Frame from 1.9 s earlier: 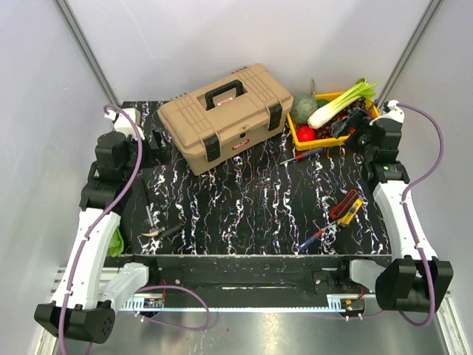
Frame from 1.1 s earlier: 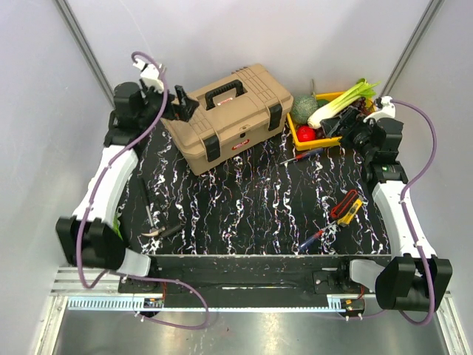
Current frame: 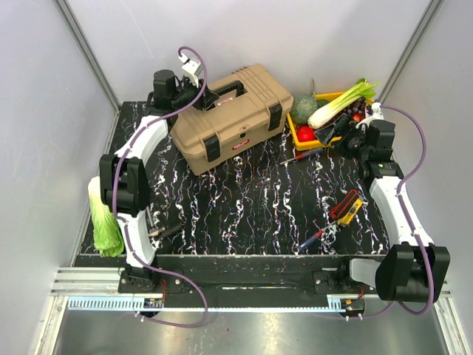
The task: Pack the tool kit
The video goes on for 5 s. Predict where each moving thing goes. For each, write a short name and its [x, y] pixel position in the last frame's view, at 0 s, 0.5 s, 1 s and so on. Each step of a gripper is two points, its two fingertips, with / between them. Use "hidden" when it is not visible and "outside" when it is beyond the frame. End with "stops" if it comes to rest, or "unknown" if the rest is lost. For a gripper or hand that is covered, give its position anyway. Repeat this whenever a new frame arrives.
tan toolbox: [225, 118] [228, 119] [207, 131] [195, 138] [195, 138] [195, 135] [194, 129] stops
left gripper: [217, 97]/[209, 89] [220, 98]/[212, 91] [206, 113]/[202, 100] [190, 117]/[181, 97] [176, 134]/[158, 110] [172, 149]/[150, 129] [174, 144]/[150, 126] [175, 142]/[151, 123] [177, 141]/[154, 121] stops
right gripper: [314, 133]/[334, 147] [311, 134]/[330, 147] [283, 140]/[300, 154] [262, 143]/[280, 159] [244, 145]/[260, 166] [232, 141]/[243, 162] [229, 131]/[237, 150] [238, 130]/[240, 153] [241, 134]/[240, 159] [238, 137]/[236, 163] [237, 140]/[236, 163]

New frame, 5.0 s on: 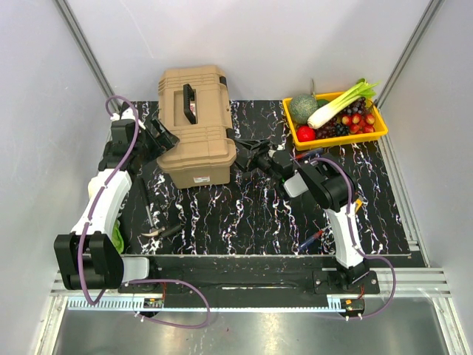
left gripper: [178, 141]/[154, 120] [179, 141]/[155, 120] [179, 141]/[155, 120] [179, 139]/[155, 119] [178, 139]/[154, 119] [177, 140]/[154, 120] [176, 140]/[154, 119] [174, 141]/[154, 119] [174, 141]/[154, 119] [174, 139]/[154, 116] [171, 127]/[153, 101]
right gripper: [236, 141]/[236, 163] [236, 149]/[237, 158] [236, 142]/[236, 161] [236, 143]/[237, 155] [236, 141]/[238, 151] [237, 141]/[239, 149] [236, 141]/[239, 147] [234, 137]/[238, 143] [227, 133]/[234, 141] [227, 133]/[235, 141] [226, 116]/[239, 124]

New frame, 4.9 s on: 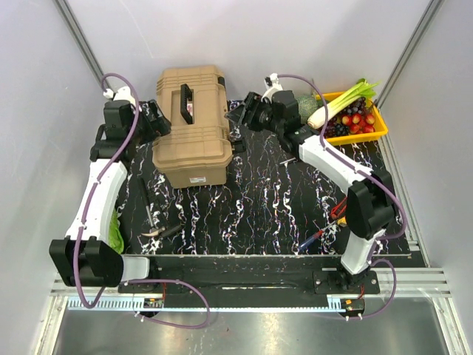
tan toolbox: [192, 127] [192, 127] [192, 128] [189, 132] [186, 139] stops
left gripper: [170, 127]/[152, 101] [175, 126]/[159, 100] [175, 130]/[159, 104] [172, 134]/[154, 111] [167, 143]/[148, 120] [162, 120]/[141, 95] [167, 114]/[146, 89] [169, 114]/[147, 90] [170, 115]/[148, 91] [171, 118]/[149, 94] [171, 120]/[149, 96]
right gripper: [225, 115]/[238, 124] [233, 123]/[244, 128] [227, 124]/[240, 130] [220, 131]/[233, 137] [215, 139]/[229, 144] [237, 111]/[251, 126] [241, 98]/[248, 120] [231, 100]/[234, 122] [227, 104]/[228, 123] [227, 109]/[228, 122] [228, 112]/[229, 119]

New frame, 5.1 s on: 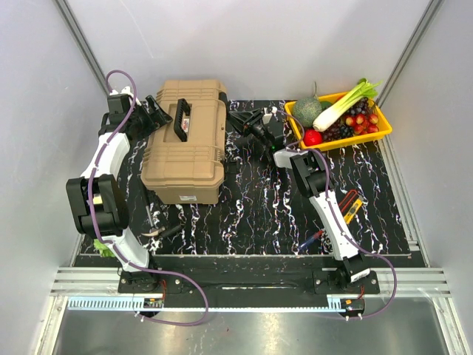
left gripper: [171, 120]/[149, 96] [171, 119]/[149, 95] [170, 119]/[148, 95] [169, 119]/[148, 95] [167, 117]/[146, 92] [164, 109]/[141, 83] [163, 104]/[140, 78] [183, 113]/[164, 89] [187, 123]/[179, 100] [186, 122]/[180, 107] [188, 115]/[180, 107]
right gripper: [228, 112]/[229, 118] [228, 112]/[230, 118] [231, 105]/[232, 110] [231, 98]/[233, 108] [230, 97]/[237, 112] [236, 108]/[247, 122] [242, 120]/[257, 133] [250, 144]/[267, 152] [253, 153]/[270, 162] [253, 154]/[271, 163] [238, 150]/[251, 155]

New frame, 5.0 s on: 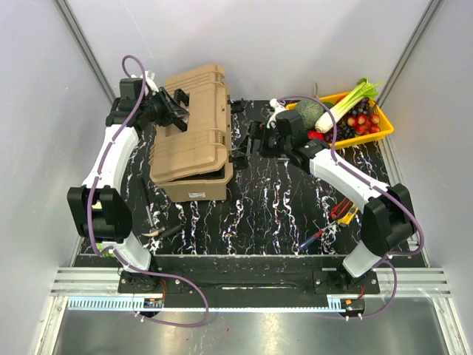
tan toolbox: [193, 135] [187, 132] [182, 130] [178, 129] [176, 129] [175, 129] [177, 129] [181, 129] [180, 129] stops
black tool tray: [194, 147] [187, 148] [182, 149] [179, 149] [177, 149] [177, 148] [177, 147] stops
left gripper: [188, 114]/[180, 106] [172, 111]/[167, 106] [160, 112]/[157, 105] [151, 110]/[148, 104] [149, 112]/[147, 106] [148, 114]/[145, 107] [151, 114]/[148, 107] [164, 115]/[161, 108] [165, 114]/[163, 106] [165, 114]/[164, 106] [161, 113]/[159, 106]
right gripper: [236, 150]/[250, 154] [223, 154]/[234, 161] [221, 154]/[230, 161] [213, 160]/[223, 166] [210, 158]/[220, 164] [208, 155]/[216, 161] [211, 153]/[217, 160] [221, 150]/[224, 158] [229, 140]/[232, 150] [203, 134]/[210, 153] [200, 129]/[208, 151]

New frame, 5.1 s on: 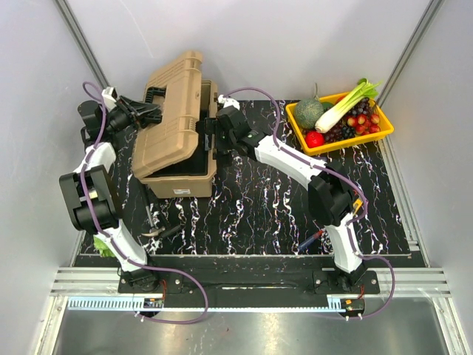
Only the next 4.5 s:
tan toolbox: [177, 128] [172, 124] [168, 124] [166, 124] [170, 124] stops
black tool tray: [178, 143] [177, 145] [181, 144] [186, 143] [189, 143] [191, 143] [191, 143] [192, 142] [192, 139] [210, 124]
left gripper: [160, 113]/[158, 106] [134, 112]/[132, 105] [117, 118]/[103, 104] [103, 121]/[80, 101] [103, 111]/[75, 84] [111, 96]/[75, 70] [132, 85]/[90, 67] [133, 83]/[91, 64] [125, 81]/[85, 63] [123, 81]/[84, 63]
right gripper: [199, 128]/[207, 150] [205, 140]/[208, 149] [208, 139]/[212, 147] [212, 138]/[216, 145] [217, 128]/[222, 139] [209, 119]/[216, 135] [189, 133]/[199, 145] [186, 145]/[194, 153] [189, 144]/[197, 148] [207, 131]/[215, 135]

